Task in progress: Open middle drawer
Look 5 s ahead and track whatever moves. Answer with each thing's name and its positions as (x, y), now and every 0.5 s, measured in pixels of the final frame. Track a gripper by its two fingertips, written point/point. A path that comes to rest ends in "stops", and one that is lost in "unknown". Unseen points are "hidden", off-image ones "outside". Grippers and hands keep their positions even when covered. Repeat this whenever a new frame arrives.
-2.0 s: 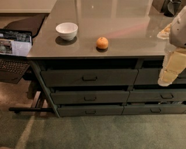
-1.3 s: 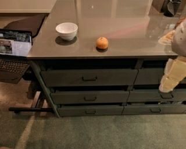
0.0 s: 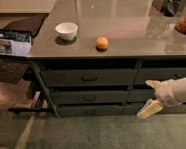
robot gripper: (146, 82)/(139, 117) (142, 90)/(133, 121) (139, 94)/(129, 124) (134, 93)/(125, 123) (127, 94)/(118, 121) (121, 94)/(110, 118) (116, 92)/(103, 113) (115, 92)/(102, 112) (113, 91)/(100, 110) (112, 89)/(99, 106) (110, 87)/(97, 103)

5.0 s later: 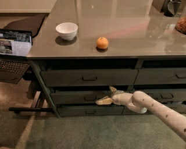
robot gripper: (110, 87)/(97, 103) (110, 86)/(95, 101) (110, 86)/(95, 100) (110, 87)/(96, 99) (107, 88)/(99, 96) (105, 89)/(101, 93) (105, 89)/(101, 93) (105, 90)/(101, 95) (105, 91)/(102, 95) stops

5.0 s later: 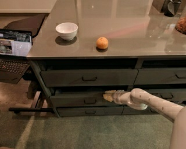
robot gripper: (105, 92)/(103, 95) (106, 93)/(104, 96) (106, 93)/(104, 97) (106, 95)/(104, 97) (105, 95)/(105, 97) (105, 95)/(105, 97) (106, 95)/(104, 98) (110, 93)/(102, 103) (113, 91)/(100, 107) (114, 91)/(101, 108) (115, 92)/(104, 108)

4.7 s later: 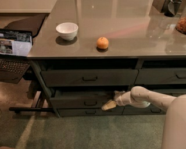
dark gray drawer: (90, 100) (90, 100) (90, 101) (90, 102) (90, 104) (90, 104) (90, 104) (90, 106) (90, 107) (90, 111) (90, 114)
robot gripper: (115, 91)/(102, 109) (115, 92)/(104, 108) (113, 94)/(106, 106) (113, 96)/(107, 106) (118, 93)/(107, 111) (118, 95)/(107, 112) (118, 98)/(108, 115) (118, 100)/(109, 119) (118, 104)/(108, 123) (113, 115)/(109, 122) (112, 116)/(109, 124)

